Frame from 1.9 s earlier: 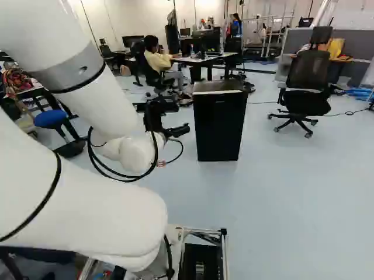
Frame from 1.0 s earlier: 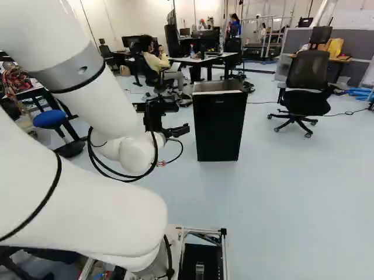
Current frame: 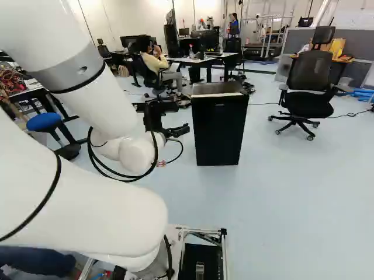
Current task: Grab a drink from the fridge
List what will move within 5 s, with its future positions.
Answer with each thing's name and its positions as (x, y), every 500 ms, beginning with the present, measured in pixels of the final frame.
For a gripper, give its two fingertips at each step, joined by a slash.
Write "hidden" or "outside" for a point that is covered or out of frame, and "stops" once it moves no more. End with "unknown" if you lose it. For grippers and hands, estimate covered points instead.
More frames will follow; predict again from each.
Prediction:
black mini fridge door: (219, 131) (219, 133) (219, 136) (219, 138) (218, 140) (217, 142) (216, 145) (215, 148) (214, 149) stops

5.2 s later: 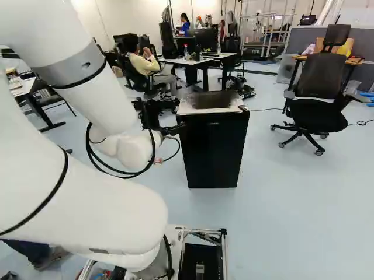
robot gripper: (185, 123)/(157, 120) (181, 121)/(154, 116) (180, 121)/(154, 116) (179, 123)/(156, 117) (179, 125)/(157, 118) (179, 127)/(159, 119) (179, 128)/(162, 120) (180, 128)/(165, 120) (181, 127)/(166, 118) (183, 127)/(169, 117) (185, 126)/(171, 116)

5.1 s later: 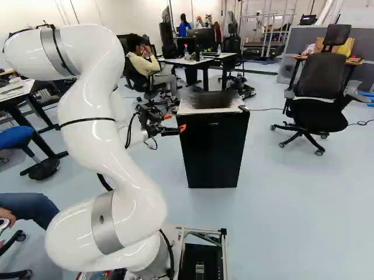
black mini fridge door: (213, 150) (213, 150) (213, 151) (213, 152) (213, 153) (213, 154) (214, 157) (215, 159) (218, 162) (221, 165) (225, 167)
robot gripper: (186, 126)/(172, 116) (188, 128)/(174, 117) (190, 129)/(177, 118) (192, 131)/(179, 118) (193, 135)/(179, 122) (194, 139)/(179, 126) (195, 145)/(181, 131) (198, 151)/(184, 136) (202, 158)/(190, 141) (208, 164)/(198, 145) (214, 171)/(207, 149)

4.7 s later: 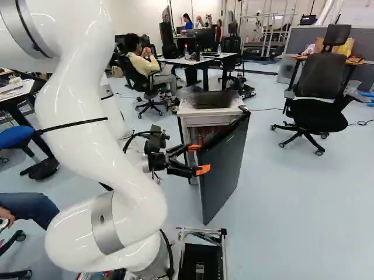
black mini fridge door: (223, 166) (227, 168) (231, 170) (235, 172) (243, 173) (251, 173) (259, 173) (263, 172) stops
robot gripper: (210, 167)/(201, 147) (217, 173)/(211, 151) (225, 179)/(222, 154) (234, 181)/(235, 154) (243, 182)/(248, 154) (251, 182)/(261, 154) (261, 183)/(273, 155) (265, 184)/(279, 156) (268, 181)/(278, 154) (268, 174)/(267, 147) (267, 166)/(257, 141)

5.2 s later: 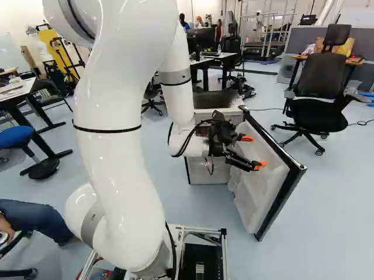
robot gripper: (267, 163)/(254, 139) (264, 156)/(246, 135) (257, 147)/(235, 131) (244, 138)/(219, 127) (231, 135)/(206, 128) (219, 136)/(194, 131) (217, 135)/(194, 132) (219, 138)/(197, 135) (220, 141)/(199, 138) stops

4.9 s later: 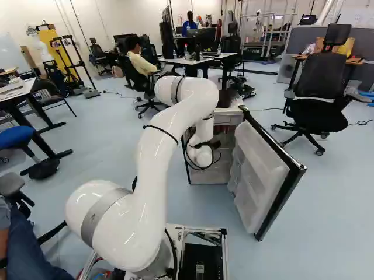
robot gripper: (220, 141)/(200, 138) (218, 140)/(199, 137) (217, 139)/(198, 136) (215, 139)/(197, 136) (214, 138)/(196, 135) (211, 137)/(193, 134) (210, 137)/(193, 135) (209, 138)/(192, 135) (208, 138)/(193, 135) stops

